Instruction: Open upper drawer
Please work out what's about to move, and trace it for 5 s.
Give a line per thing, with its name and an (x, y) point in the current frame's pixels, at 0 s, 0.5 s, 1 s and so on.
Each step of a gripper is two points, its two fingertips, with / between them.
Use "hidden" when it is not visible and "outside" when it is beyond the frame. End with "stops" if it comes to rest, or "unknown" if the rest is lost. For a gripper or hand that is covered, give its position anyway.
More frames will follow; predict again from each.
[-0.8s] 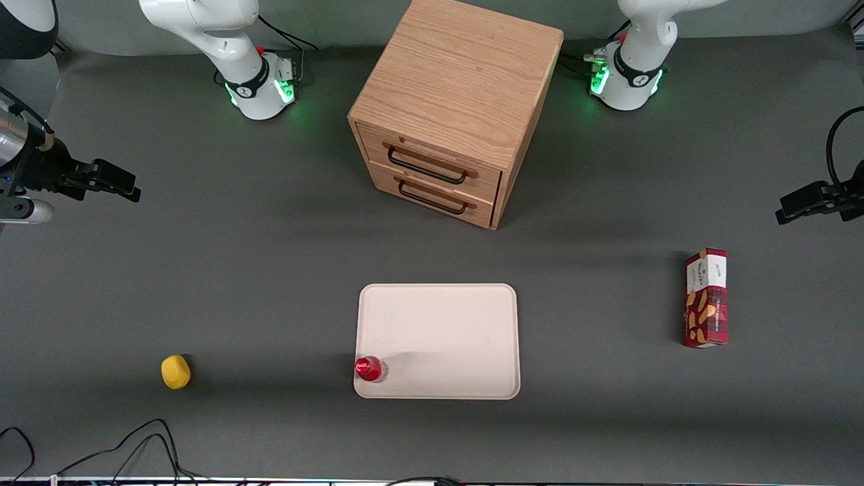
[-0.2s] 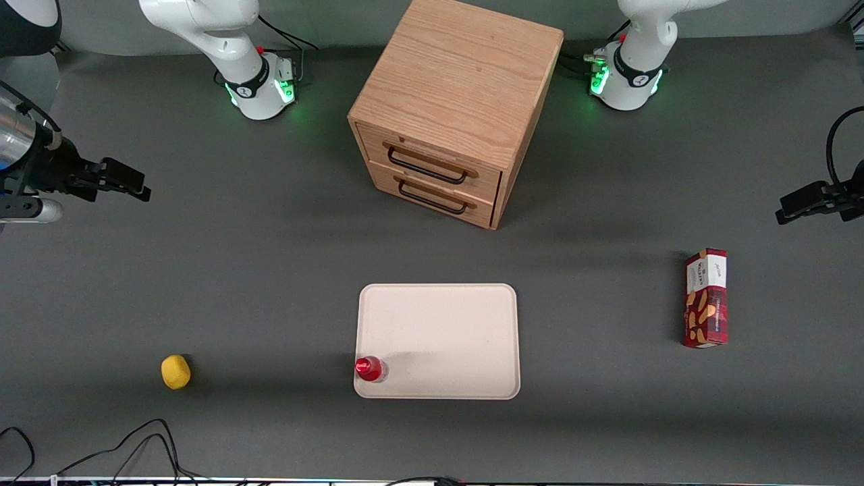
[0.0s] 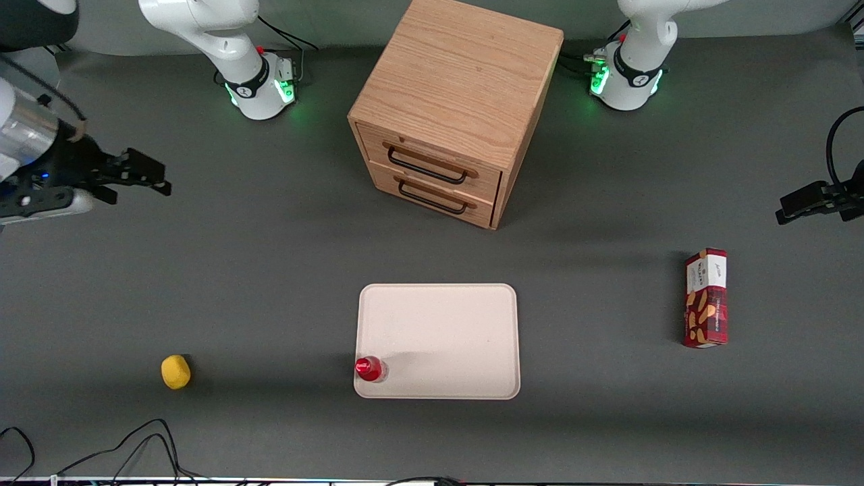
wooden upper drawer with black handle: (447, 119) (447, 119) (447, 119) (447, 119) (447, 119) (447, 119) (447, 119) (447, 119) (446, 120) (443, 127) (437, 141)
gripper: (116, 199)/(166, 192) (227, 199)/(275, 174) (343, 173)/(381, 138) (379, 171)/(411, 132) (391, 188)/(414, 146) (397, 201)/(415, 160) (403, 202)/(419, 161) (410, 209)/(425, 169) (413, 212)/(426, 172) (406, 224)/(419, 185) (397, 235)/(411, 196)

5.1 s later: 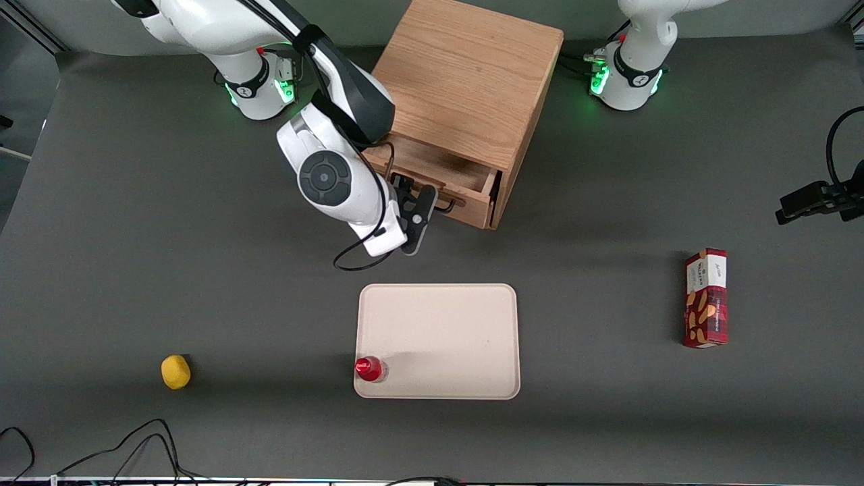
wooden upper drawer with black handle: (436, 143) (430, 157) (425, 168) (421, 178) (416, 188) (412, 198) stops
gripper: (395, 237)/(409, 198) (382, 253)/(400, 214) (373, 265)/(392, 226) (363, 281)/(385, 242) (355, 292)/(378, 254) (351, 300)/(376, 263) (348, 306)/(373, 269) (345, 302)/(371, 262) (230, 312)/(275, 272) (117, 251)/(166, 232) (112, 195)/(159, 200)

